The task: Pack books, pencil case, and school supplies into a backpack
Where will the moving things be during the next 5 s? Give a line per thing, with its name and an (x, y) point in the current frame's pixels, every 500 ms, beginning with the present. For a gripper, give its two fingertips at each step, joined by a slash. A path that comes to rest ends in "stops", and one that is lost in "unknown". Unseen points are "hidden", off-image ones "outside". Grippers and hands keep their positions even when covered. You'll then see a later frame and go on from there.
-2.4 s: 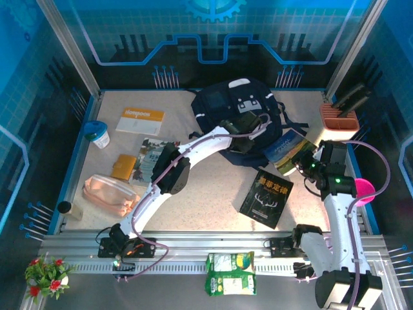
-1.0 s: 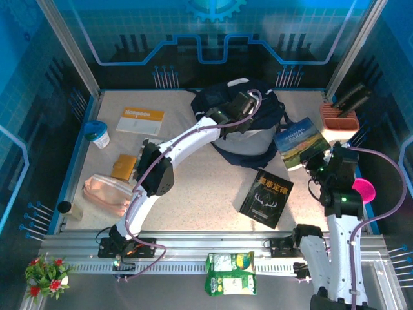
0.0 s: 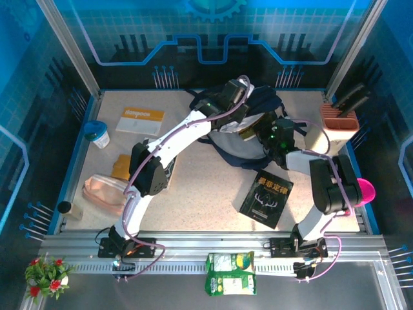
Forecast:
blue landscape-cover book: (248, 117) (236, 114) (230, 113) hidden hidden hidden hidden hidden hidden hidden hidden
black book with antlers: (267, 198) (267, 198) (267, 198) (267, 198) (266, 198) (262, 195) (260, 193) (260, 193) (259, 193) (261, 192) (256, 193)
left gripper: (243, 119)/(240, 122) (238, 112)/(236, 114) (234, 107)/(232, 110) (236, 126)/(231, 132) (238, 152)/(231, 157) (244, 168)/(234, 174) (248, 181)/(236, 186) (249, 188)/(238, 189) (251, 189)/(241, 190) (253, 189)/(246, 191) (251, 190)/(248, 191)
right gripper: (254, 125)/(255, 128) (243, 122)/(244, 126) (244, 119)/(245, 134) (264, 151)/(269, 161) (268, 173)/(274, 184) (268, 175)/(275, 185) (268, 179)/(276, 189) (270, 189)/(278, 197) (267, 192)/(277, 199) (267, 194)/(275, 201) (268, 187)/(277, 196)

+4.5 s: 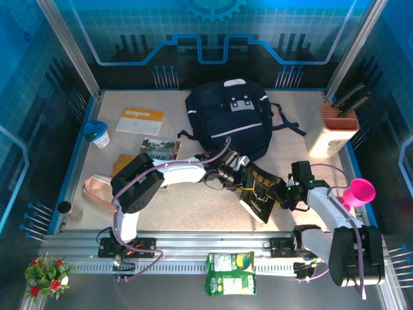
black book with antlers: (261, 192) (256, 193) (242, 163) (229, 132) (224, 120) (234, 120) (263, 124) (284, 137) (292, 145) (294, 145) (297, 145)
left gripper: (254, 189)/(247, 191) (251, 191)/(248, 191) (231, 162)/(228, 163) (223, 136)/(221, 138) (221, 125)/(220, 127) (221, 123)/(220, 128) (225, 124)/(222, 132) (239, 136)/(233, 145) (245, 142)/(239, 148) (242, 138)/(238, 143) (238, 130)/(235, 134)
right gripper: (267, 194)/(275, 201) (268, 187)/(277, 196) (263, 163)/(274, 176) (247, 146)/(254, 163) (233, 135)/(234, 151) (239, 132)/(241, 141) (262, 137)/(263, 141) (280, 149)/(282, 152) (288, 155)/(290, 158) (291, 155)/(293, 158) (294, 156)/(296, 158)

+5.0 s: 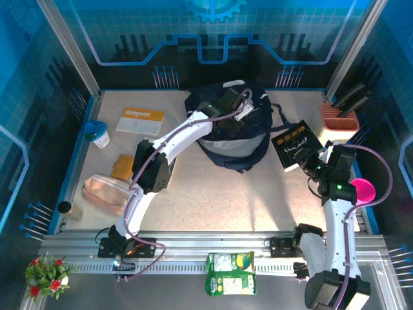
navy backpack: (230, 124) (231, 127) (233, 131) (233, 131) (233, 132) (232, 132) (230, 132) stops
black book with antlers: (297, 145) (272, 138) (246, 130) (235, 121) (233, 120) hidden hidden hidden hidden hidden hidden
grey-green illustrated book: (155, 163) (155, 163) (155, 163) (155, 163) (155, 163) (155, 163) (155, 163) (155, 163) (162, 165) (186, 180) (186, 180)
left gripper: (238, 130)/(235, 134) (240, 126)/(237, 129) (241, 122)/(239, 124) (240, 119)/(238, 122) (238, 118)/(235, 121) (236, 128)/(232, 133) (207, 135)/(199, 141) (180, 152)/(164, 166) (189, 160)/(169, 174) (210, 169)/(190, 183) (179, 159)/(166, 173)
right gripper: (294, 156)/(296, 158) (273, 147)/(274, 149) (251, 138)/(252, 140) (245, 129)/(247, 136) (248, 129)/(252, 143) (266, 144)/(272, 156) (253, 140)/(259, 149) (240, 140)/(247, 148) (235, 140)/(243, 149) (231, 140)/(239, 149) (200, 153)/(210, 161)

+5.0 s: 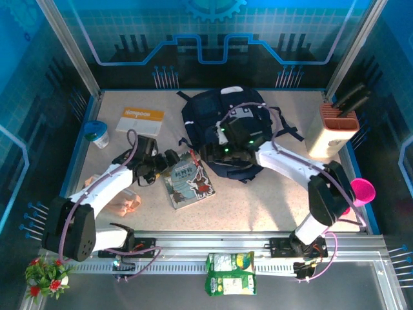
grey-green illustrated book: (186, 180) (186, 180) (186, 180) (186, 180) (185, 178) (185, 178) (185, 178) (186, 176) (182, 163) (176, 132) (196, 123)
left gripper: (179, 159)/(166, 172) (177, 165)/(164, 178) (176, 169)/(162, 183) (176, 173)/(166, 182) (179, 172)/(172, 180) (172, 174)/(165, 181) (172, 177)/(165, 185) (176, 178)/(172, 182) (175, 167)/(172, 170) (169, 141)/(167, 143) (192, 131)/(190, 133)
right gripper: (201, 152)/(210, 160) (192, 164)/(203, 169) (185, 172)/(197, 176) (186, 173)/(198, 177) (187, 172)/(199, 176) (188, 172)/(199, 176) (188, 172)/(199, 176) (188, 171)/(200, 176) (198, 163)/(210, 169) (223, 143)/(234, 152) (225, 133)/(231, 147)

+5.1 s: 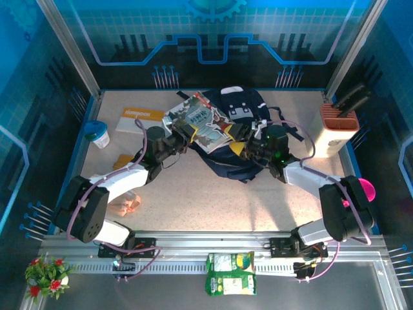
grey-green illustrated book: (201, 122) (203, 121) (216, 125) (261, 126) (285, 133) (289, 134) (292, 136) (298, 139) (280, 142) (257, 135) (243, 129)
left gripper: (197, 129)/(195, 132) (199, 128)/(197, 130) (204, 129)/(200, 141) (229, 136)/(222, 145) (247, 156)/(238, 164) (245, 156)/(239, 162) (243, 156)/(239, 160) (241, 146)/(238, 149) (240, 138)/(237, 141) (242, 134)/(239, 137) (240, 127)/(237, 130)
right gripper: (225, 131)/(230, 146) (218, 132)/(223, 144) (230, 135)/(231, 138) (267, 140)/(269, 142) (287, 148)/(288, 151) (290, 150)/(291, 153) (293, 152)/(294, 154) (296, 156)/(298, 159) (282, 156)/(284, 158) (263, 148)/(265, 151) (252, 142)/(253, 144)

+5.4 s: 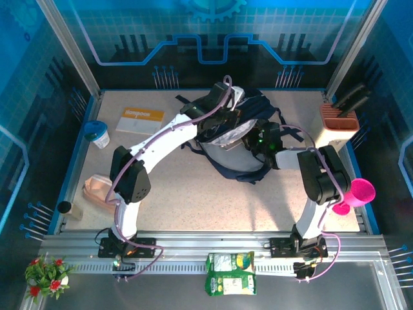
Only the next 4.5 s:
orange and white notebook: (141, 121) (141, 121) (141, 121) (141, 121) (141, 121) (141, 121) (141, 122) (146, 132) (158, 154) (164, 164)
left gripper: (238, 121)/(236, 123) (236, 119)/(234, 121) (236, 119)/(233, 121) (238, 129)/(232, 134) (194, 118)/(185, 128) (181, 116)/(164, 129) (179, 119)/(160, 133) (181, 133)/(161, 147) (184, 158)/(162, 172) (174, 160)/(155, 175)
right gripper: (242, 137)/(243, 139) (241, 134)/(243, 140) (242, 138)/(248, 153) (260, 154)/(267, 163) (254, 152)/(261, 161) (253, 152)/(261, 161) (252, 151)/(260, 160) (251, 150)/(258, 159) (237, 147)/(245, 156) (202, 150)/(212, 157)

